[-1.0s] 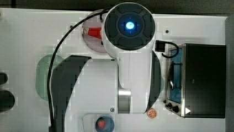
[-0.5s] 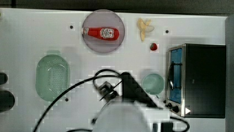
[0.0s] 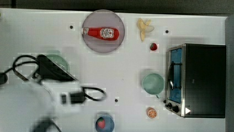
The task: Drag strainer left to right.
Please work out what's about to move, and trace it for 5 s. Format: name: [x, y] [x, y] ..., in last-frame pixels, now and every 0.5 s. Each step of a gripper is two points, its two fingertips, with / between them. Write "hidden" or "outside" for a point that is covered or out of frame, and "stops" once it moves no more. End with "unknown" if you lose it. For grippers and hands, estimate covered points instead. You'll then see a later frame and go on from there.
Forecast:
green oval strainer: [53, 77] [53, 77] [53, 77] [53, 77] [57, 78] [65, 80] [80, 79] [96, 77] [113, 77] [126, 79] [127, 79]
gripper: [79, 91]/[58, 74] [51, 98]/[41, 82] [49, 97]/[47, 81] [57, 91]/[56, 76] [70, 84]/[70, 70] [76, 90]/[77, 75] [88, 88]/[90, 73] [106, 85]/[108, 70] [123, 87]/[125, 72] [134, 87]/[136, 72] [134, 88]/[133, 73]

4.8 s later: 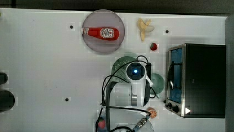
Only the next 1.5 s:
gripper: [136, 85]/[137, 71] [132, 86]/[127, 70] [130, 86]/[119, 67] [139, 106]/[124, 85]

